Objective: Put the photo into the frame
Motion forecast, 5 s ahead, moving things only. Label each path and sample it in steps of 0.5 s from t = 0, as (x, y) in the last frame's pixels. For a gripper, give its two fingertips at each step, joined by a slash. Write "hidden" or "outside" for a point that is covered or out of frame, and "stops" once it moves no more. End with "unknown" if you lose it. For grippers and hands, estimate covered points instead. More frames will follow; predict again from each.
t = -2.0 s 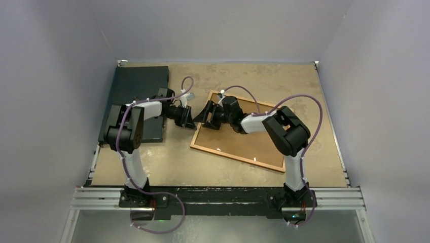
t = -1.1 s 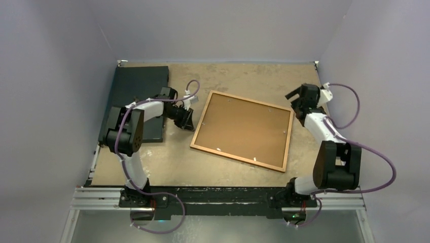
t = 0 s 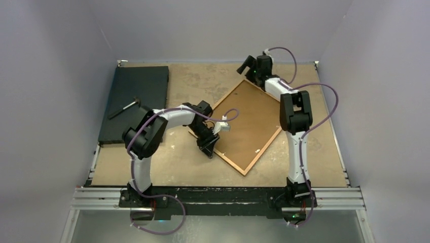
robot's left gripper: (211, 154)/(212, 156) (192, 111)/(197, 116) (196, 121)/(198, 122) (198, 123)/(199, 124) (198, 132)/(199, 133) (199, 132)/(199, 132) (198, 132)/(199, 132) (198, 132)/(199, 132) (198, 132)/(199, 132) (196, 125)/(196, 125) (196, 127)/(196, 128)
robot's right gripper: (237, 72)/(249, 80) (222, 76)/(234, 81) (218, 98)/(230, 103) (205, 114)/(215, 118) (201, 122)/(211, 126) (199, 124)/(208, 128) (197, 125)/(207, 128) (197, 124)/(207, 128) (196, 124)/(206, 127) (237, 91)/(249, 100) (283, 104)/(294, 119)

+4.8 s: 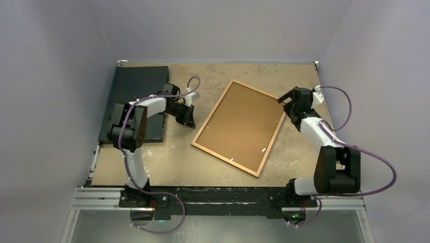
wooden picture frame: (243, 125) (239, 130) (234, 135) stops
robot's left gripper: (195, 127)/(195, 127) (201, 135)/(201, 135) (199, 148)/(200, 149) (192, 114)/(194, 115) (196, 115)/(197, 115) stops
robot's right gripper: (281, 100)/(292, 114) (274, 100)/(284, 113) (252, 97)/(264, 107) (240, 88)/(253, 96) (208, 108)/(220, 113) (198, 110)/(208, 115) (196, 112)/(205, 117) (194, 113)/(204, 118) (192, 113)/(201, 117) (190, 114)/(199, 117) (190, 110)/(200, 112)

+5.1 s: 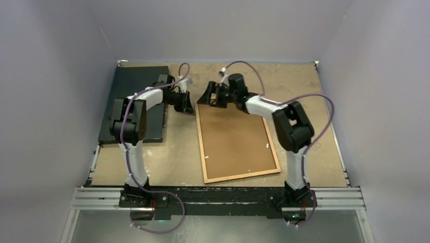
wooden picture frame: (234, 136) (234, 136) (234, 136) (234, 136) (233, 137) (232, 140) (232, 140) (231, 135) (231, 130) (235, 129) (239, 129)
robot's left gripper: (195, 113)/(195, 113) (199, 85)/(202, 86) (204, 95)/(206, 96) (202, 98)/(203, 98) (198, 102)/(198, 102) (190, 106)/(191, 107) (194, 103)/(195, 103) (195, 105)/(196, 105) (189, 112)/(189, 112) (193, 119)/(194, 119) (190, 119)/(192, 120)
robot's right gripper: (198, 102)/(210, 105) (245, 107)/(259, 117) (258, 133)/(272, 146) (259, 132)/(272, 143) (256, 114)/(266, 123) (261, 118)/(276, 129) (265, 163)/(282, 175) (256, 158)/(269, 173) (264, 121)/(275, 135) (276, 103)/(287, 117) (233, 93)/(247, 100)

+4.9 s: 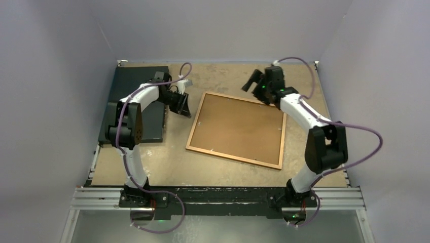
robot's left gripper: (189, 116)/(191, 117) (193, 129)/(194, 129) (194, 130)/(194, 130) (194, 130)/(194, 130) (194, 130)/(194, 130) (194, 130)/(194, 130) (194, 130)/(194, 130) (193, 129)/(194, 129) (181, 110)/(186, 112) (157, 77)/(171, 87) (154, 78)/(171, 88)
robot's right gripper: (243, 89)/(258, 98) (207, 107)/(218, 111) (196, 120)/(205, 124) (195, 121)/(204, 124) (193, 121)/(202, 124) (192, 121)/(200, 124) (192, 122)/(200, 124) (192, 121)/(201, 122) (208, 128)/(218, 121) (209, 154)/(215, 146) (211, 154)/(216, 148)

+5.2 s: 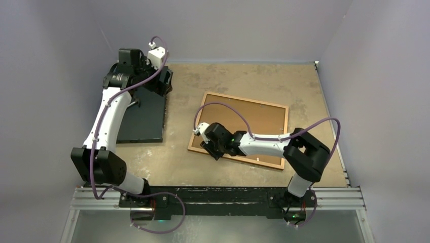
wooden picture frame: (241, 129) (241, 129) (235, 129) (231, 129) (228, 129) (227, 128) (227, 125) (226, 121) (221, 119) (219, 121) (221, 123)
robot's left gripper: (156, 79)/(172, 88) (165, 104)/(176, 118) (167, 119)/(169, 139) (176, 124)/(173, 139) (184, 125)/(181, 134) (183, 126)/(183, 129) (184, 120)/(183, 124) (183, 118)/(183, 122) (180, 101)/(182, 115) (159, 57)/(176, 79) (165, 80)/(178, 97)
robot's right gripper: (211, 154)/(215, 150) (210, 153)/(212, 150) (197, 143)/(198, 141) (194, 140)/(195, 138) (189, 137)/(190, 136) (187, 134)/(194, 126) (202, 143)/(213, 123) (211, 137)/(215, 128) (207, 127)/(210, 122) (209, 91)/(213, 88) (239, 80)/(243, 79)

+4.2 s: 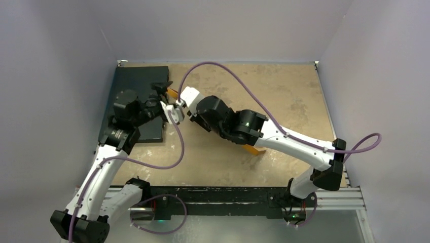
wooden picture frame: (218, 119) (220, 122) (222, 124) (224, 127) (224, 129) (226, 133) stops
robot's left gripper: (173, 82)/(181, 104) (160, 63)/(177, 83) (168, 102)/(177, 115) (170, 117)/(179, 128) (170, 113)/(183, 125) (158, 106)/(175, 114) (149, 112)/(168, 116) (149, 108)/(165, 110) (149, 114)/(168, 116) stops
robot's right gripper: (201, 115)/(204, 111) (221, 79)/(225, 77) (248, 92)/(252, 92) (250, 111)/(253, 112) (252, 117)/(256, 118) (258, 111)/(274, 116) (286, 105)/(302, 115) (294, 102)/(309, 113) (287, 105)/(305, 111) (281, 104)/(299, 108) (281, 104)/(300, 108)

